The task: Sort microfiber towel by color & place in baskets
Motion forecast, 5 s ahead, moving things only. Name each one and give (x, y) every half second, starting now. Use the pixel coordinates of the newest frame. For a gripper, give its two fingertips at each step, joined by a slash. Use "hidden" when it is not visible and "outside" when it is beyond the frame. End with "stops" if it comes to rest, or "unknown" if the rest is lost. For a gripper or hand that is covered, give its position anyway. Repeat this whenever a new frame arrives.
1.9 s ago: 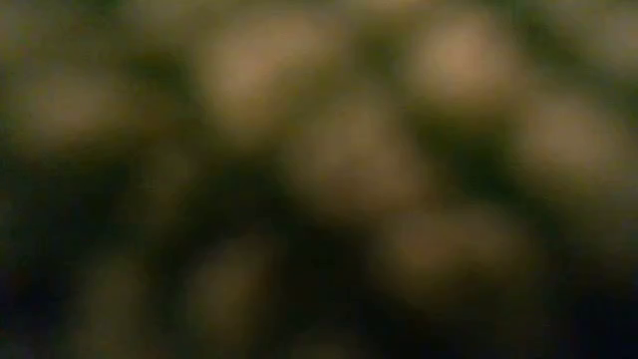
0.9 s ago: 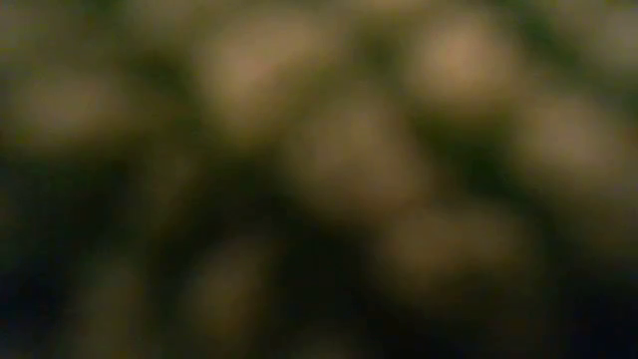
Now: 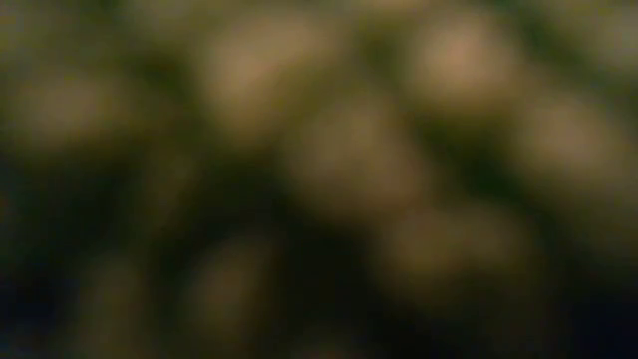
robot's left gripper: (149, 58)/(134, 44) (149, 58)/(134, 44) (149, 58)/(134, 44) (149, 58)/(134, 44) (149, 58)/(134, 44) (149, 58)/(134, 44) (155, 66)/(150, 49) (124, 76)/(133, 65) stops

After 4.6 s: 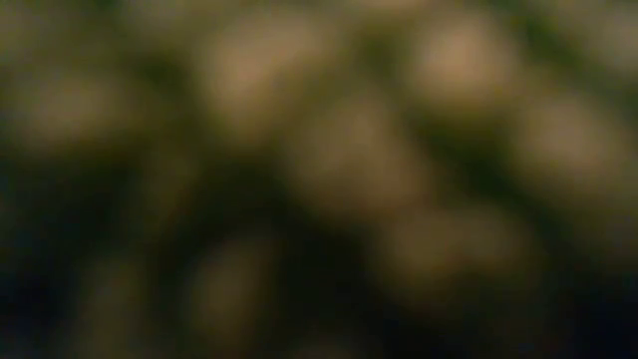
robot's left gripper: (125, 75)/(133, 62) (125, 75)/(132, 62) (123, 75)/(131, 61) (135, 78)/(139, 61) (130, 120)/(145, 110) (110, 155)/(128, 147) (134, 153)/(150, 145) (159, 137)/(173, 130) (167, 147)/(180, 139) (144, 176)/(158, 168) (136, 191)/(151, 185)
robot's right gripper: (506, 152)/(517, 157) (506, 153)/(517, 158) (506, 153)/(517, 159) (506, 154)/(517, 159) (505, 159)/(516, 164) (504, 160)/(516, 165) (504, 160)/(516, 165) (490, 123)/(498, 130) (502, 138)/(513, 142) (510, 142)/(520, 146) (509, 133)/(518, 137)

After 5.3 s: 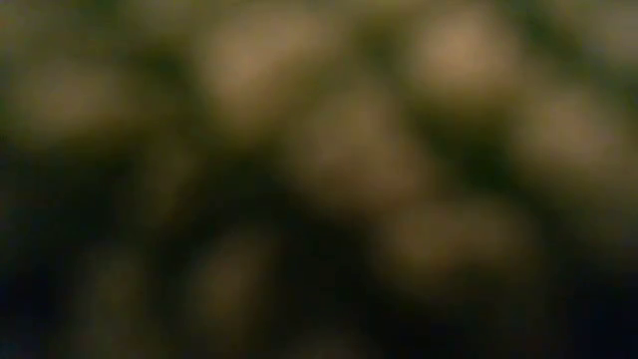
robot's left gripper: (129, 201)/(144, 196) (144, 203)/(158, 202) (159, 202)/(159, 202) (152, 181)/(152, 181) (182, 102)/(182, 102) (227, 28)/(227, 28) (254, 71)/(254, 71) (256, 79)/(257, 78) (246, 84)/(252, 79) (232, 75)/(237, 69) (176, 105)/(183, 98)

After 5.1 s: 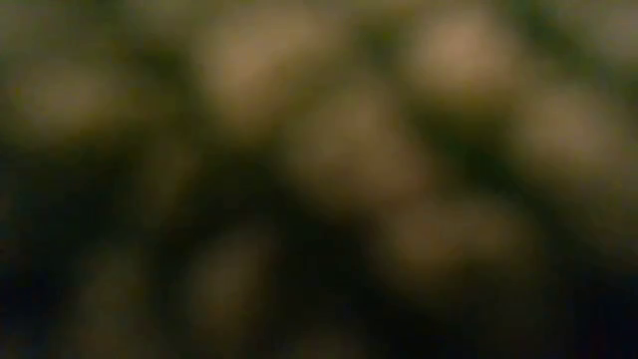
robot's left gripper: (162, 113)/(169, 106) (114, 150)/(118, 142) (88, 164)/(89, 157) (53, 192)/(51, 186) (45, 204)/(38, 197) (23, 215)/(14, 210) (14, 248)/(1, 247) (11, 256)/(0, 256) (31, 239)/(31, 239) (139, 140)/(139, 140) (226, 43)/(226, 43)
robot's right gripper: (510, 134)/(518, 137) (510, 134)/(518, 137) (517, 137)/(525, 140) (522, 139)/(530, 142) stops

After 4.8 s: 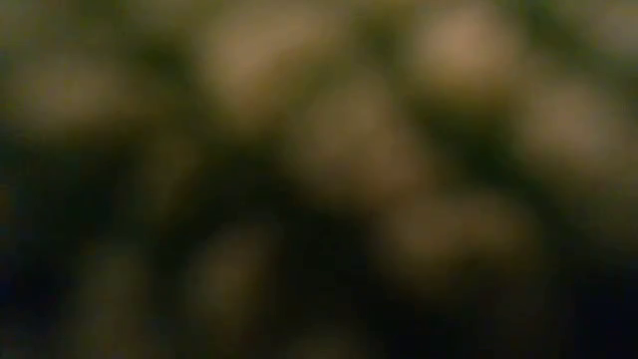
robot's left gripper: (202, 71)/(202, 71) (259, 14)/(259, 14) outside outside outside outside outside (392, 51)/(392, 51) (379, 71)/(383, 66) (345, 82)/(348, 78) (307, 57)/(309, 51)
robot's right gripper: (522, 139)/(530, 142) (522, 139)/(529, 142) (521, 139)/(528, 141) (508, 133)/(515, 135) (495, 124)/(503, 127) (494, 124)/(502, 127) (494, 124)/(502, 127) (494, 124)/(502, 127) (494, 124)/(502, 127) (501, 128)/(508, 133) (501, 127)/(509, 133)

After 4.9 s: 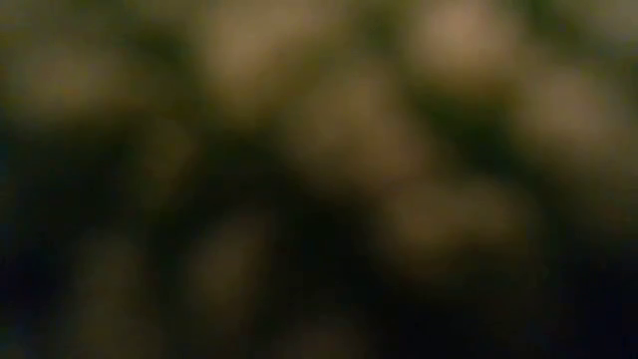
robot's left gripper: (317, 62)/(319, 57) (256, 59)/(259, 53) (220, 77)/(223, 69) (211, 107)/(212, 98) (208, 95)/(207, 86) (205, 87)/(204, 78) stops
robot's right gripper: (502, 128)/(510, 134) (500, 125)/(507, 132) (495, 110)/(501, 121) (505, 74)/(508, 92) (569, 95)/(566, 113) (587, 146)/(573, 151) (571, 162)/(559, 166) (549, 162)/(539, 168) (554, 194)/(544, 198) (544, 209)/(535, 211) (543, 210)/(542, 210)

